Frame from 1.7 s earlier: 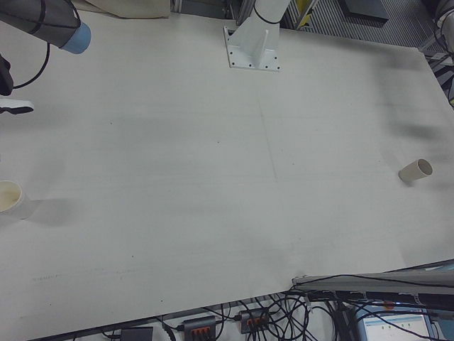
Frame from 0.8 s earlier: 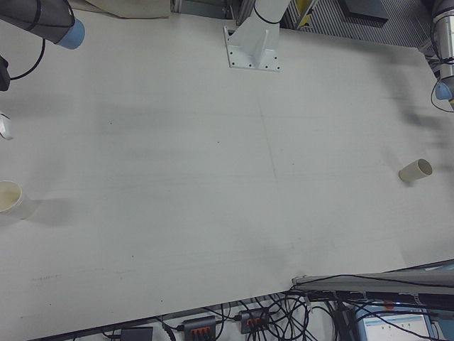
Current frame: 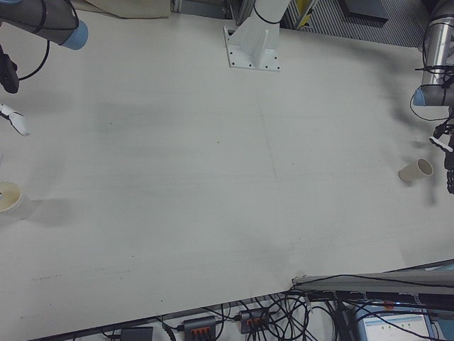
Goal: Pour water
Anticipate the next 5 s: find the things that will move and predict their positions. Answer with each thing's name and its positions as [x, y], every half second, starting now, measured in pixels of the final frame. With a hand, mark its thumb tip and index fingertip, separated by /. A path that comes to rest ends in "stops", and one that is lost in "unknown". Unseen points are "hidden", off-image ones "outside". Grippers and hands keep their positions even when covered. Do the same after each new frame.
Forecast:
narrow beige paper cup: [416, 170] [416, 170] [416, 170] [416, 169] [416, 168] [418, 168] [420, 167] [423, 166] [429, 163] [438, 158] [443, 155]
left robot hand: [28, 134]/[1, 197] [22, 130]/[0, 192] [19, 126]/[0, 188] [17, 123]/[0, 185] [15, 119]/[0, 181] [11, 116]/[0, 178] [8, 112]/[0, 174] outside outside outside outside
right robot hand: [430, 138]/[452, 192] [419, 145]/[444, 196] [413, 148]/[434, 192] [411, 149]/[423, 185] [408, 151]/[412, 177] [408, 153]/[414, 176] [409, 156]/[416, 176] [412, 157]/[419, 176] [418, 153]/[426, 173] [429, 147]/[437, 168] [435, 146]/[442, 165]

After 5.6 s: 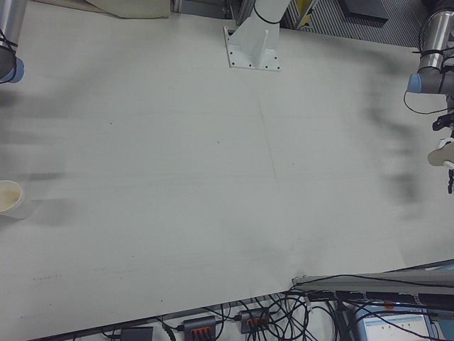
narrow beige paper cup: [445, 155] [447, 155] [448, 155] [448, 156] [448, 156] [448, 156] [448, 154] [449, 150] [450, 147] [397, 137] [345, 128]
wide white stacked paper cup: [12, 200] [12, 200] [12, 200] [12, 200] [13, 201] [18, 202] [34, 194] [55, 179] [76, 164] [142, 113] [201, 67]
left robot hand: outside outside outside [9, 167]/[1, 223] [22, 173]/[3, 227] [40, 187]/[25, 219] [61, 187]/[50, 206] [82, 178]/[71, 192] [102, 169]/[92, 178] [160, 122]/[159, 130] [219, 81]/[226, 87]
right robot hand: [438, 147]/[444, 163] [439, 148]/[444, 163] [439, 149]/[444, 163] [440, 149]/[443, 163] [439, 150]/[443, 163] [439, 151]/[443, 163] [440, 148]/[444, 160] [441, 144]/[445, 155] [442, 139]/[447, 150] [386, 131]/[387, 141] [331, 123]/[329, 133]

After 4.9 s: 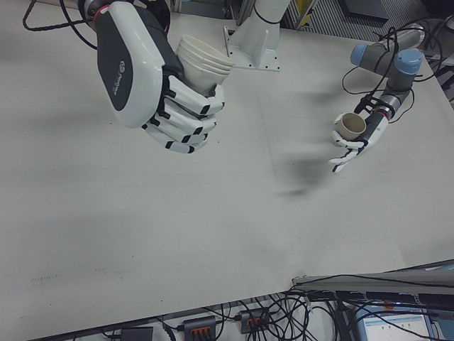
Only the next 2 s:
narrow beige paper cup: [348, 129] [325, 122] [301, 115] [323, 124] [358, 139]
wide white stacked paper cup: [201, 67] hidden hidden hidden [183, 81]
left robot hand: [212, 80]/[219, 87] [259, 89]/[269, 90] [306, 99]/[319, 94] [270, 98]/[279, 97] [206, 95]/[212, 100]
right robot hand: [334, 124]/[332, 133] [314, 119]/[311, 137] [295, 115]/[290, 140] [314, 122]/[310, 144] [345, 134]/[343, 146]

